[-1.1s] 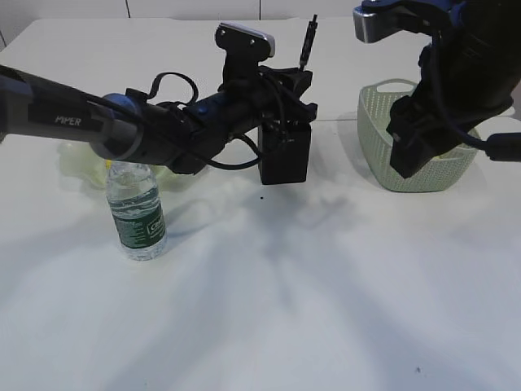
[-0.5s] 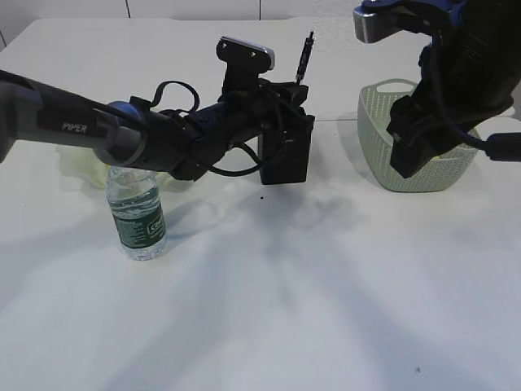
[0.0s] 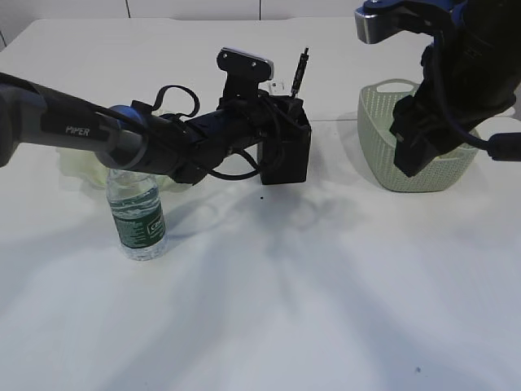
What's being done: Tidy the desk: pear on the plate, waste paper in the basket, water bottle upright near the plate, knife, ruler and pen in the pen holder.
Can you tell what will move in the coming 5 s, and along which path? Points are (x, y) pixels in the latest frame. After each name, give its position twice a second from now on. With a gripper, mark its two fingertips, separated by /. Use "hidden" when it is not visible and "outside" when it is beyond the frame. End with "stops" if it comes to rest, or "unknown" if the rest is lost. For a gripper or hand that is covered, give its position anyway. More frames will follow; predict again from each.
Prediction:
black pen: (295, 90) (296, 129) stops
robot's left gripper: (296, 103)/(300, 104) (292, 101)/(305, 105) (295, 79)/(311, 83) (290, 36)/(307, 40) (203, 6)/(220, 7) (62, 25)/(98, 18) outside/(19, 68) outside outside outside outside
robot's right gripper: (407, 166)/(439, 142) (410, 165)/(442, 141) (410, 165)/(442, 140) (410, 165)/(442, 140) (409, 165)/(441, 141) (398, 152)/(432, 135) (468, 141)/(507, 134) (498, 134)/outside outside outside outside

